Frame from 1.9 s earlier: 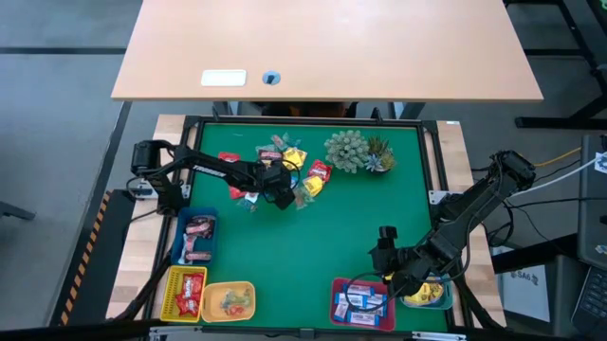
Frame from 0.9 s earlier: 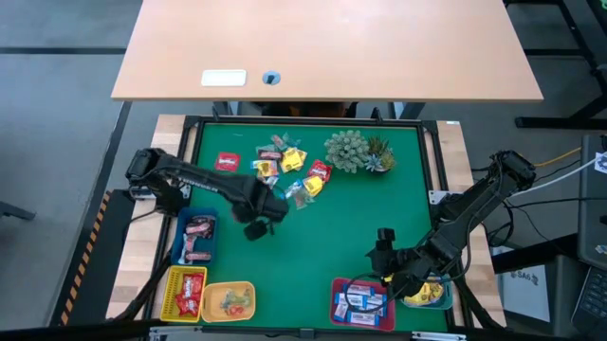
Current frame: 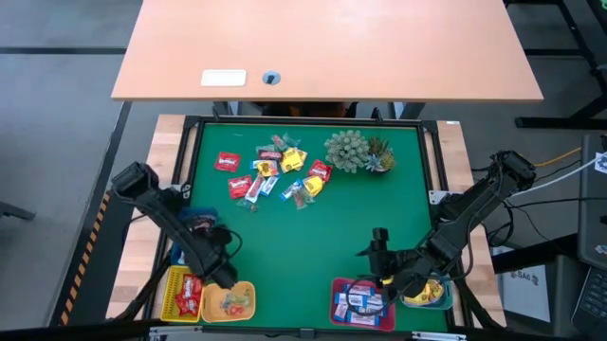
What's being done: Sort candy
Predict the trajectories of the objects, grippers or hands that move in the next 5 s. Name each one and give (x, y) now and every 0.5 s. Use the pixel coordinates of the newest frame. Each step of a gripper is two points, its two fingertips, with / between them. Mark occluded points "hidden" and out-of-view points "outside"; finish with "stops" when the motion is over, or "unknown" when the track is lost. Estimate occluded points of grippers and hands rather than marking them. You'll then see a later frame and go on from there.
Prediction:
clear-wrapped green candy: (304, 195) (304, 195) (304, 195) (304, 195) (304, 195) (304, 195) (304, 195) (302, 195) (300, 195) (299, 196) (296, 204)
yellow candy packet: (313, 186) (313, 186) (313, 186) (313, 186) (313, 186) (313, 185) (313, 185) (312, 186) (310, 189) (308, 195) (307, 203)
robot's left gripper: (196, 238)/(198, 242) (193, 236)/(194, 240) (191, 233)/(196, 243) (212, 233)/(218, 245) (237, 231)/(243, 243) (239, 233)/(245, 244) (239, 234)/(246, 245) (240, 234)/(246, 246) (241, 235)/(247, 247) (241, 235)/(247, 247) (250, 237)/(257, 249)
robot's right gripper: (358, 276)/(356, 257) (355, 273)/(354, 254) (346, 258)/(347, 240) (333, 234)/(338, 217) (311, 207)/(318, 193) (310, 208)/(315, 194) (306, 205)/(312, 191) (305, 205)/(310, 192) (306, 202)/(308, 196) (305, 205)/(305, 204) (302, 212)/(302, 212)

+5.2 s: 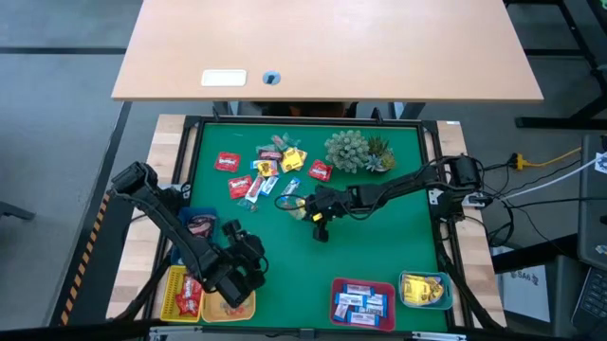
clear-wrapped green candy: (294, 207) (285, 245) (276, 281) (255, 301) (240, 299) (236, 297) stops
robot's left gripper: (259, 239)/(264, 251) (260, 237)/(264, 249) (247, 225)/(251, 237) (247, 214)/(251, 226) (247, 210)/(251, 221) (247, 210)/(251, 222) (248, 214)/(252, 226) (257, 216)/(263, 227) (260, 190)/(268, 198) (257, 183)/(266, 190) (253, 188)/(261, 194)
robot's right gripper: (302, 219)/(302, 219) (290, 250)/(290, 250) (286, 282)/(286, 282) (258, 311)/(258, 311) (246, 301)/(246, 301) (245, 299)/(245, 293) (252, 317)/(248, 304) (296, 312)/(291, 299) (352, 288)/(346, 277) (359, 257)/(356, 245) (354, 245)/(352, 233)

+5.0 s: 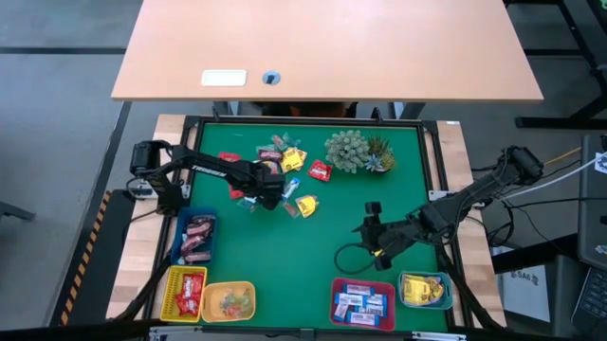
white and red candy bar: (254, 189) (254, 190) (262, 192) (238, 219) hidden hidden hidden hidden hidden hidden hidden
robot's left gripper: (252, 188)/(261, 194) (254, 192)/(259, 195) (267, 194)/(269, 196) (242, 220)/(244, 223) (214, 239)/(216, 243) (190, 242)/(192, 246) (183, 233)/(186, 239) (184, 230)/(191, 242) (202, 232)/(209, 244) (212, 235)/(220, 247) (213, 236)/(221, 248)
robot's right gripper: (354, 245)/(352, 234) (353, 246)/(351, 234) (353, 246)/(351, 234) (353, 246)/(351, 234) (353, 246)/(351, 234) (352, 247)/(351, 235) (352, 247)/(350, 235) (343, 242)/(343, 230) (326, 213)/(329, 202) (314, 207)/(318, 198) (310, 209)/(314, 200)

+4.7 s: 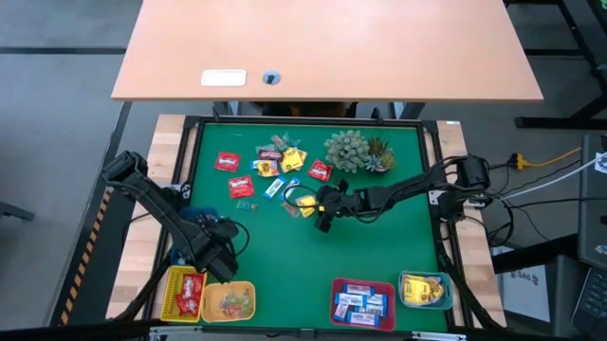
yellow candy packet: (306, 206) (307, 207) (316, 218) (357, 268) (396, 303) (423, 285) stops
robot's left gripper: (213, 236)/(221, 248) (213, 236)/(221, 248) (224, 239)/(231, 251) (237, 245)/(245, 257) (249, 242)/(256, 254) (251, 243)/(258, 255) (258, 230)/(267, 241) (254, 206)/(261, 218) (256, 197)/(256, 210) (246, 201)/(245, 214) (252, 199)/(252, 211)
robot's right gripper: (312, 207)/(317, 198) (311, 208)/(314, 202) (311, 212)/(311, 211) (330, 255)/(330, 255) (407, 309)/(407, 309) (434, 280)/(434, 280) (438, 285)/(438, 281) (437, 286)/(437, 277) (431, 283)/(431, 274) stops

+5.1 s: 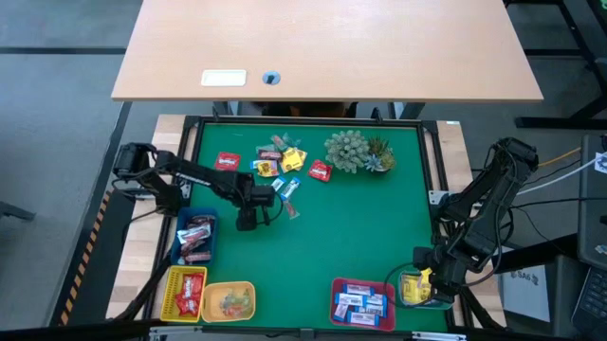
robot's left gripper: (253, 199)/(253, 210) (252, 203)/(253, 209) (269, 210)/(270, 212) (279, 253)/(279, 254) (248, 310)/(248, 312) (233, 311)/(235, 313) (235, 309)/(238, 316) (239, 310)/(242, 316) (227, 336)/(232, 339) (230, 330)/(235, 335) (232, 320)/(237, 325)
robot's right gripper: (431, 283)/(431, 274) (431, 284)/(431, 275) (430, 284)/(431, 275) (428, 289)/(428, 280) (425, 287)/(425, 278) (425, 287)/(425, 278) (424, 287)/(424, 278) stops

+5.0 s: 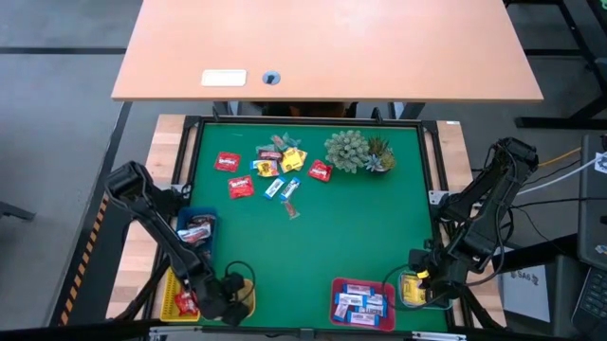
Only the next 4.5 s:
clear-wrapped pink candy: (291, 209) (291, 209) (291, 209) (291, 209) (291, 209) (291, 209) (292, 209) (294, 212) (302, 232) (293, 276)
robot's left gripper: (232, 320)/(237, 325) (251, 308)/(256, 311) (305, 249)/(305, 257) (309, 211)/(308, 220) (295, 202)/(293, 210) (294, 205)/(291, 213) (292, 207)/(290, 214) (291, 212)/(291, 214) (308, 229)/(308, 231) (279, 291)/(279, 293)
robot's right gripper: (420, 289)/(420, 280) (420, 289)/(420, 280) (420, 289)/(420, 280) (420, 289)/(420, 280) (405, 277)/(404, 267) (391, 263)/(390, 254) (377, 254)/(375, 245) (359, 238)/(357, 229) (350, 221)/(349, 212) (351, 222)/(349, 213)

